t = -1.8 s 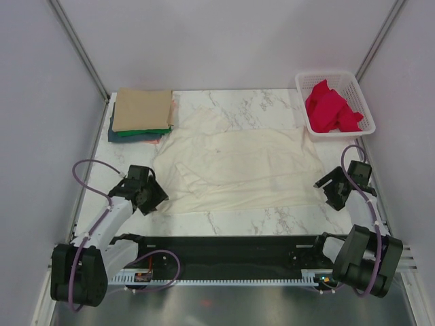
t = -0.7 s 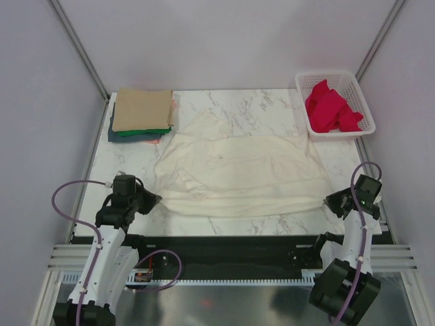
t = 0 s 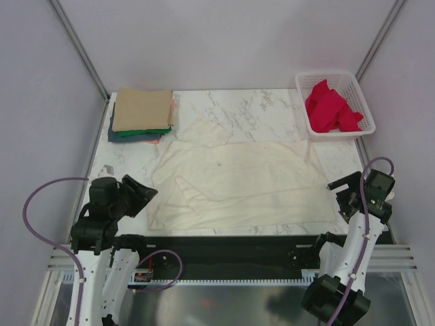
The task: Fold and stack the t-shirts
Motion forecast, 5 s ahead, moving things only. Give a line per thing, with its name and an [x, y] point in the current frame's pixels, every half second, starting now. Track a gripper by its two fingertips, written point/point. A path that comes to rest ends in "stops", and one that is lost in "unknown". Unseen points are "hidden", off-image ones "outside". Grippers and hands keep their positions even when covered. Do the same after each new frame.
robot's left gripper: [148, 199]/[156, 190] [173, 122]/[183, 119] [190, 112]/[198, 111] [197, 117]/[205, 115] [204, 120]/[204, 120] [201, 130]/[201, 130] [177, 126]/[177, 126] [161, 129]/[161, 129] stops
robot's right gripper: [329, 187]/[339, 210] [315, 169]/[328, 186] [304, 167]/[320, 180] [303, 169]/[318, 182] [303, 171]/[318, 184] [303, 163]/[320, 175] [286, 129]/[305, 137] [279, 127]/[297, 132] [283, 134]/[297, 138] [282, 131]/[291, 133] [289, 134]/[289, 134]

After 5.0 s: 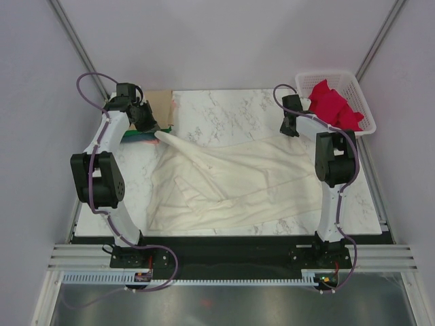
cream t-shirt: [236, 182] [236, 182] [237, 179] [238, 187] [238, 196] [238, 197] [238, 197] [238, 197] [238, 187] [239, 184] [239, 183]
robot's left gripper: [159, 129]/[159, 129] [183, 126]/[183, 126] [184, 121]/[184, 121] [186, 152]/[186, 152] [177, 169]/[177, 169] [174, 185]/[175, 185] [170, 196]/[177, 194] [176, 197]/[182, 194] [217, 146]/[222, 144] [229, 108]/[246, 106] [152, 141]/[171, 141]
robot's right gripper: [289, 134]/[289, 134] [298, 132]/[298, 132] [308, 133]/[308, 133] [319, 146]/[319, 146] [321, 163]/[321, 163] [316, 174]/[330, 183] [295, 163]/[314, 173] [278, 174]/[295, 184] [251, 199]/[267, 208] [208, 186]/[230, 188] [221, 142]/[241, 144]

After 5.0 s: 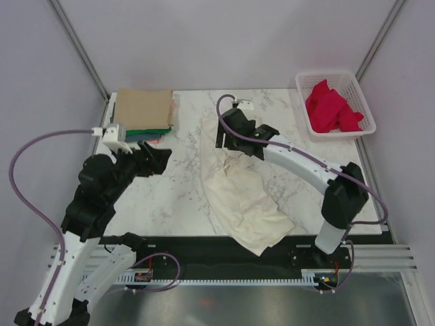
cream t-shirt: [239, 183] [239, 182] [243, 162] [243, 155] [243, 155] [243, 155] [243, 155] [240, 159] [234, 165] [232, 145] [233, 142]
robot's left gripper: [151, 150]/[171, 149] [148, 183]/[165, 185] [148, 183]/[166, 183] [151, 183]/[169, 181] [180, 192]/[198, 189] [210, 213]/[229, 211] [225, 212]/[240, 210] [224, 220]/[224, 220] [214, 223]/[214, 223] [201, 183]/[201, 183] [207, 157]/[207, 157]
robot's right gripper: [221, 141]/[240, 143] [216, 149]/[232, 148] [220, 113]/[235, 117] [223, 104]/[237, 112] [266, 113]/[286, 121] [277, 198]/[292, 205] [275, 210]/[279, 212] [277, 213]/[277, 213] [257, 226]/[257, 226] [251, 172]/[251, 172] [259, 148]/[259, 148]

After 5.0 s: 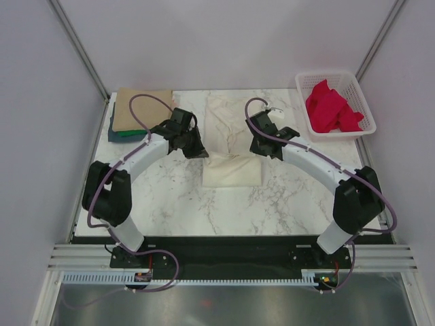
cream t-shirt: [233, 141] [233, 140] [234, 140] [234, 140] [234, 140] [234, 140] [234, 140] [234, 140] [234, 151] [233, 177] [234, 181]
robot's left gripper: [207, 156]/[207, 156] [206, 148]/[211, 145] [201, 129]/[209, 125] [225, 158]/[233, 156] [204, 130]/[217, 127] [192, 184]/[204, 181] [197, 186]/[208, 181] [203, 181]/[207, 179] [209, 188]/[209, 188] [210, 210]/[210, 210] [207, 203]/[207, 203]
robot's right gripper: [258, 148]/[258, 148] [254, 136]/[262, 138] [265, 119]/[280, 124] [260, 168]/[272, 173] [259, 173]/[275, 177] [257, 179]/[265, 182] [257, 181]/[258, 181] [257, 181]/[257, 181] [265, 188]/[265, 188] [280, 201]/[280, 201] [282, 194]/[282, 194]

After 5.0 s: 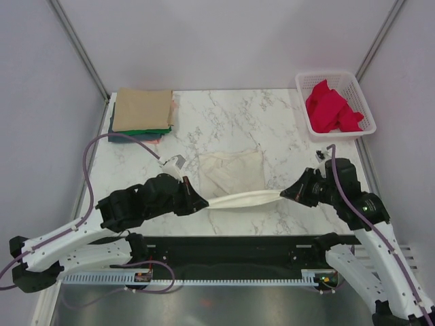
cream t-shirt: [235, 181] [232, 181] [231, 177] [232, 172] [232, 172] [232, 172] [226, 168] [192, 139] [170, 121] [157, 102] [149, 100]
robot's left gripper: [207, 203]/[207, 203] [197, 175]/[197, 175] [197, 153]/[197, 153] [190, 143]/[206, 136] [188, 161]/[205, 155] [199, 154]/[211, 150] [206, 154]/[206, 154] [184, 113]/[184, 113] [167, 94]/[167, 94] [149, 69]/[149, 69] [144, 74]/[144, 74]
robot's right gripper: [282, 193]/[282, 193] [270, 167]/[270, 167] [262, 149]/[262, 149] [256, 137]/[268, 142] [264, 169]/[279, 175] [257, 201]/[270, 205] [256, 203]/[269, 205] stops

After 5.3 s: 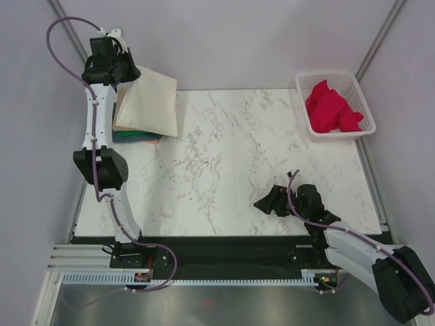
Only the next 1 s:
robot's left gripper: [139, 73]/[139, 73] [129, 73]/[129, 73] [119, 94]/[129, 90]

